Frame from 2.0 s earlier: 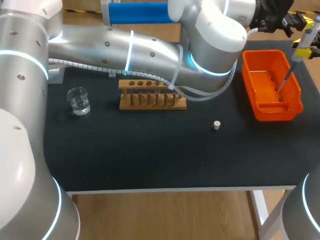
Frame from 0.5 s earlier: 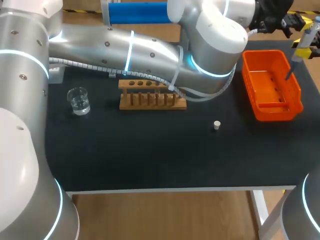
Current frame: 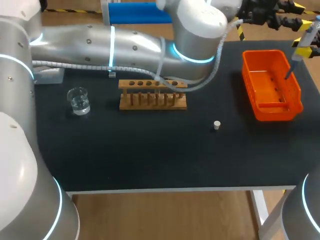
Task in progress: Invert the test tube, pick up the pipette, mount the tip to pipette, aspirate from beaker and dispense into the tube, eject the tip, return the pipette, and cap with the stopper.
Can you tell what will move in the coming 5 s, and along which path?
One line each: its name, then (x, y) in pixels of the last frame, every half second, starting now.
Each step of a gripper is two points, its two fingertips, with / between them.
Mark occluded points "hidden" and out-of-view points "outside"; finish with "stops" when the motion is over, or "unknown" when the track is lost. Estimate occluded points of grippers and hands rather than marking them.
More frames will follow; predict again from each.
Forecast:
grey and blue pipette: (304, 46) (304, 45) (304, 45) (304, 45) (304, 45) (304, 45) (303, 46) (289, 47) (258, 52) (230, 60) (213, 65)
robot's left gripper: (307, 11)/(313, 22) (281, 12)/(289, 31) (248, 33)/(258, 52) (218, 42)/(228, 61) (200, 46)/(209, 65) (193, 47)/(203, 66) stops
robot's right gripper: (295, 50)/(292, 44) (295, 50)/(292, 44) (295, 50)/(292, 44) (295, 50)/(292, 44) (295, 50)/(292, 44) (295, 50)/(292, 44) (295, 50)/(292, 44) (279, 51)/(276, 46) (247, 58)/(244, 53) (218, 68)/(215, 63) (203, 75)/(199, 70)

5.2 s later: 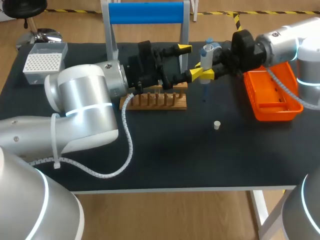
grey and blue pipette: (207, 67) (203, 67) (200, 67) (197, 67) (195, 67) stops
robot's left gripper: (193, 49)/(202, 68) (193, 50)/(203, 69) (194, 50)/(203, 69) (194, 50)/(203, 69) (194, 51)/(202, 67) (196, 56)/(199, 61) stops
robot's right gripper: (197, 76)/(194, 71) (193, 76)/(190, 70) (189, 75)/(187, 70) (185, 75)/(183, 69) (183, 74)/(181, 69) (182, 75)/(180, 69) (184, 77)/(179, 67) (211, 79)/(203, 59) (227, 59)/(226, 40) (205, 35)/(207, 18) (185, 27)/(189, 12)

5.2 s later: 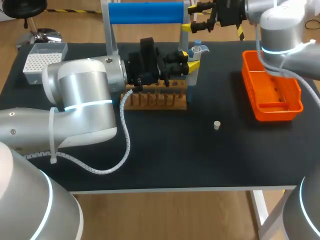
grey and blue pipette: (194, 67) (194, 67) (193, 67) (182, 63) (154, 51) (125, 39) (116, 33) (116, 31) (117, 28) (116, 25) (116, 22)
robot's left gripper: (197, 57)/(199, 62) (197, 57)/(199, 62) (197, 57)/(199, 62) (184, 52)/(187, 57) (135, 39)/(140, 43) (119, 29)/(124, 33) (120, 19)/(126, 23) (121, 19)/(126, 23) (119, 16)/(124, 19) (116, 13)/(122, 15) (115, 8)/(121, 10)

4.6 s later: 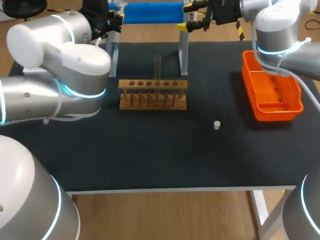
robot's left gripper: (116, 12)/(122, 15) (114, 6)/(120, 8) (117, 7)/(123, 8) (118, 8)/(124, 9) (119, 9)/(125, 11) (118, 9)/(124, 11) (118, 8)/(124, 9) (120, 8)/(126, 10) (117, 10)/(127, 12) (113, 9)/(136, 14) (116, 12)/(138, 20)

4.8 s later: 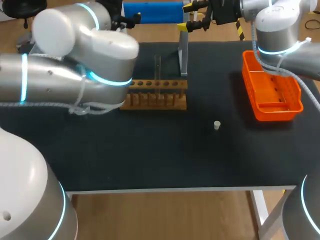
robot's left gripper: (115, 7)/(138, 14) (120, 19)/(139, 31) (131, 28)/(141, 44) (138, 35)/(146, 52) (148, 48)/(154, 66) (158, 51)/(162, 68) (164, 58)/(169, 75) (167, 61)/(171, 78) (169, 61)/(173, 78) (169, 63)/(172, 80) (166, 62)/(169, 79)

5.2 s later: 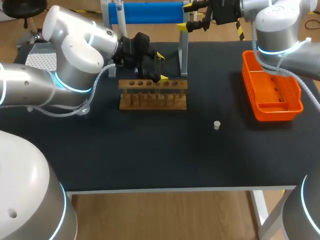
robot's right gripper: (176, 26)/(181, 11) (176, 26)/(181, 11) (176, 26)/(181, 11) (189, 43)/(193, 26) (226, 78)/(230, 60) (236, 108)/(241, 89) (235, 111)/(241, 91) (231, 123)/(238, 104) (223, 128)/(230, 110) (220, 129)/(227, 113) (219, 130)/(224, 118)

